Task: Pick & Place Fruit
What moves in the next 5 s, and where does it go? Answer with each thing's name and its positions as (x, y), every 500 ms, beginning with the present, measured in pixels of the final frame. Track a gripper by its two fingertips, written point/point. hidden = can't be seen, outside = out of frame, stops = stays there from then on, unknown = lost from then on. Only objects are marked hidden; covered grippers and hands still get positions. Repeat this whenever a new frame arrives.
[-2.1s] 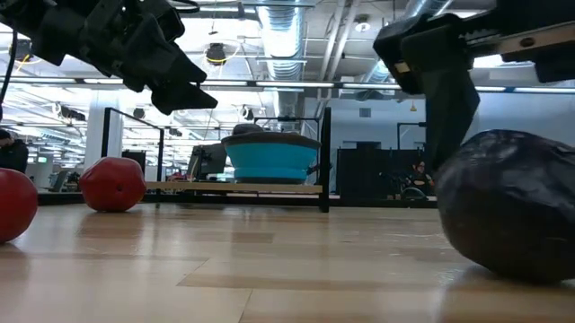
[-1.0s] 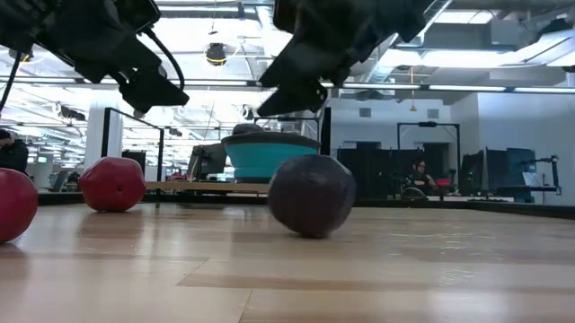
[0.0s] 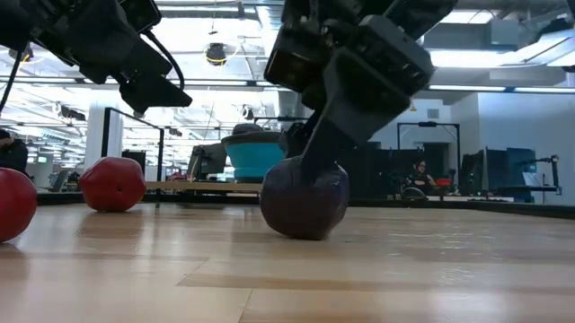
dark purple fruit: (304, 197) (308, 198) (273, 118) (254, 64) (286, 105) (292, 124) (293, 135) (298, 142) stops
robot's left gripper: (190, 103)/(171, 74) (190, 104)/(172, 74) (190, 104)/(172, 74) (192, 100)/(174, 68) (195, 97)/(179, 67) (196, 95)/(181, 64) (197, 93)/(182, 61) (195, 82)/(179, 47) (143, 76)/(121, 55) (98, 135)/(91, 123) (119, 162)/(139, 158)
robot's right gripper: (303, 170)/(272, 201) (307, 184)/(278, 214) (284, 179)/(270, 205) (238, 69)/(252, 84) (276, 108)/(291, 113) (276, 132)/(293, 135) (274, 133)/(293, 136) (270, 105)/(291, 110) (219, 55)/(238, 66) (189, 56)/(220, 84) (190, 57)/(221, 83)

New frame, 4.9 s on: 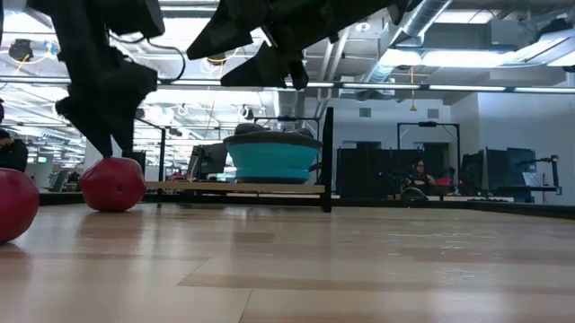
red pomegranate: (112, 185) (115, 184) (118, 184) (127, 183) (142, 184) (141, 184) (137, 184) (132, 184) (131, 184) (132, 184) (125, 183)
robot's left gripper: (109, 156)/(127, 153) (136, 171)/(155, 155) (113, 148)/(128, 122) (101, 175)/(112, 162) (93, 172)/(94, 160) (94, 159)/(95, 145) (150, 90)/(144, 79) (163, 136)/(120, 140) (177, 163)/(129, 182) (171, 161)/(120, 175) (163, 190)/(111, 205)
robot's right gripper: (191, 57)/(221, 83) (198, 74)/(229, 99) (146, 139)/(182, 178) (122, 150)/(158, 203) (130, 167)/(174, 201) (170, 195)/(216, 211) (163, 181)/(208, 199) (162, 181)/(207, 198) (161, 181)/(206, 199) (161, 182)/(206, 199) (156, 182)/(203, 199)

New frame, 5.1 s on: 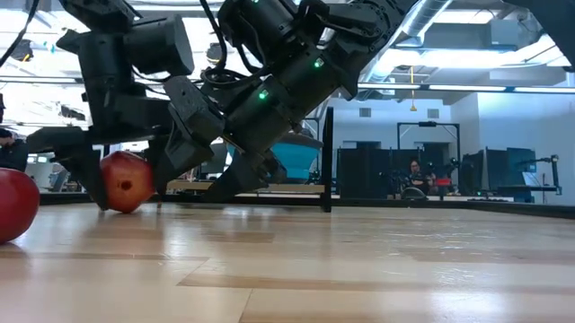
red pomegranate: (122, 182) (114, 175) (184, 99) (240, 90) (250, 110) (248, 124) (243, 127) stops
robot's left gripper: (160, 195)/(106, 209) (148, 195)/(99, 207) (211, 112)/(184, 101) (266, 84)/(275, 70) (260, 117)/(273, 109) (261, 121)/(274, 111) (259, 113)/(273, 100) (249, 63)/(257, 48) (196, 30)/(176, 7) (55, 64)/outside outside
robot's right gripper: (156, 182)/(203, 199) (153, 183)/(200, 199) (238, 172)/(274, 171) (233, 130)/(279, 144) (229, 129)/(275, 144) (228, 130)/(274, 145) (223, 125)/(270, 143) (227, 128)/(272, 145) (211, 122)/(249, 137) (161, 65)/(200, 100) (162, 69)/(201, 102)

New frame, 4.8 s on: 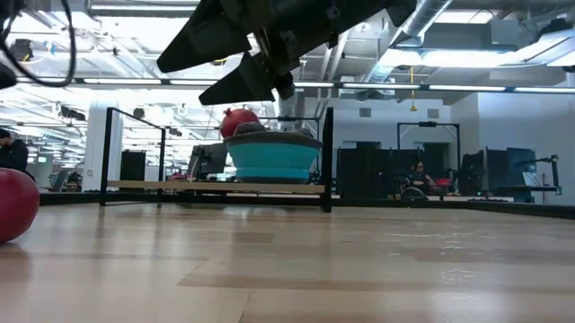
dark fruit with green leaves: hidden hidden hidden hidden (280, 68) (274, 120) (276, 124) stops
robot's left gripper: outside outside outside (192, 90)/(182, 55) (283, 72)/(292, 65) (273, 124)/(284, 122) (273, 118)/(286, 115) (265, 43)/(274, 30) (189, 10)/outside (104, 83)/(71, 47) outside
robot's right gripper: (162, 68)/(201, 102) (165, 72)/(203, 104) (236, 151)/(265, 154) (344, 180)/(357, 166) (308, 157)/(335, 153) (287, 149)/(318, 150) (285, 148)/(317, 150) (269, 143)/(303, 148) (156, 21)/(179, 55) outside/(126, 27) outside/(25, 109)

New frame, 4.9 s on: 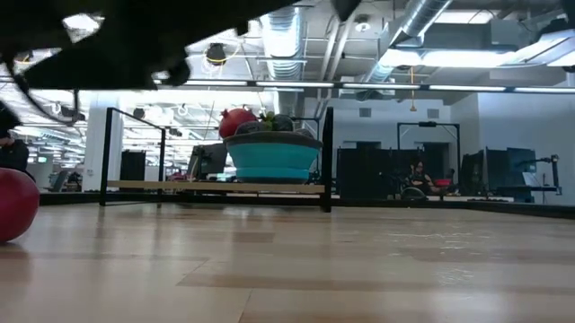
red pomegranate: (2, 205) (2, 205) (108, 206) (214, 208) (316, 210) (351, 211) (365, 212) (365, 212) (364, 213) (335, 213) (328, 214)
robot's left gripper: outside outside (24, 185)/outside (42, 172)/(13, 149) (50, 168)/(24, 146) (50, 167)/(24, 145) (52, 166)/(27, 144) (52, 165)/(26, 143) (52, 165)/(26, 143) (53, 153)/(24, 129) (53, 152)/(24, 128)
robot's right gripper: outside/(31, 85) outside/(49, 176) (92, 195)/(151, 185) (174, 224)/(183, 202) (306, 226)/(252, 214) (342, 202)/(273, 195) (427, 186)/(335, 179) (411, 204)/(327, 194) (407, 226)/(334, 213) (370, 228)/(340, 223) (432, 234)/(368, 226)

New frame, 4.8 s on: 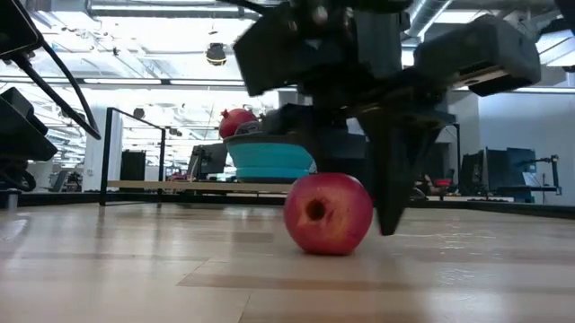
red pomegranate: (328, 214) (328, 214) (327, 214) (327, 214) (327, 214) (326, 214) (316, 213) (295, 196) (171, 29) hidden hidden
robot's left gripper: (53, 153)/(24, 128) (53, 152)/(24, 128) (53, 152)/(24, 127) (53, 150)/(24, 124) (58, 145)/(30, 117) (58, 144)/(30, 116) (58, 143)/(30, 115) (58, 142)/(30, 113) outside outside outside
robot's right gripper: (386, 237)/(352, 232) (447, 248)/(356, 225) (425, 263)/(360, 220) (392, 171)/(335, 151) (359, 184)/(293, 164) (361, 212)/(288, 190) (369, 265)/(296, 234) (329, 244)/(287, 228) (149, 15)/(161, 83) outside outside

